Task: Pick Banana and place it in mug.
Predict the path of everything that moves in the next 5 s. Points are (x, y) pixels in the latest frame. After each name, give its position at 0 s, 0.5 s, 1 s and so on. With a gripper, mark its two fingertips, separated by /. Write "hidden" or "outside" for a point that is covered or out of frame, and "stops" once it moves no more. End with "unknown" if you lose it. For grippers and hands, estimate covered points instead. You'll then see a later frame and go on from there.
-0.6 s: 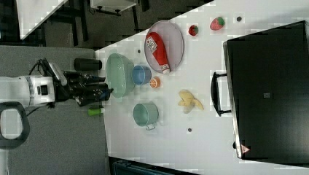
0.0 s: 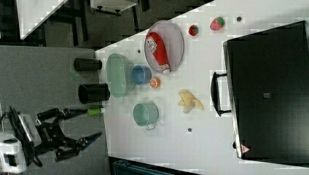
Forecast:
yellow peeled plush banana: (189, 101) (189, 101) (189, 101) (189, 101) (187, 101) (183, 101) (180, 101) (153, 108) (123, 116) (112, 118) (109, 120)
black two-finger gripper: (88, 111)/(102, 133) (132, 107)/(146, 121) (166, 104)/(179, 111) (185, 101)/(195, 103) (190, 100)/(197, 100) (186, 100)/(192, 100) (183, 100)/(187, 100) (156, 106)/(160, 106) (126, 113)/(129, 114) (114, 116)/(118, 117) (111, 119)/(114, 120)

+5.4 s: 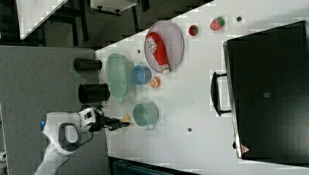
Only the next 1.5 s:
yellow peeled plush banana: (127, 121) (138, 117) (144, 115) (144, 115)
black two-finger gripper: (127, 123)/(130, 124) (130, 117)/(136, 121) (128, 111)/(137, 118) (120, 107)/(130, 116)

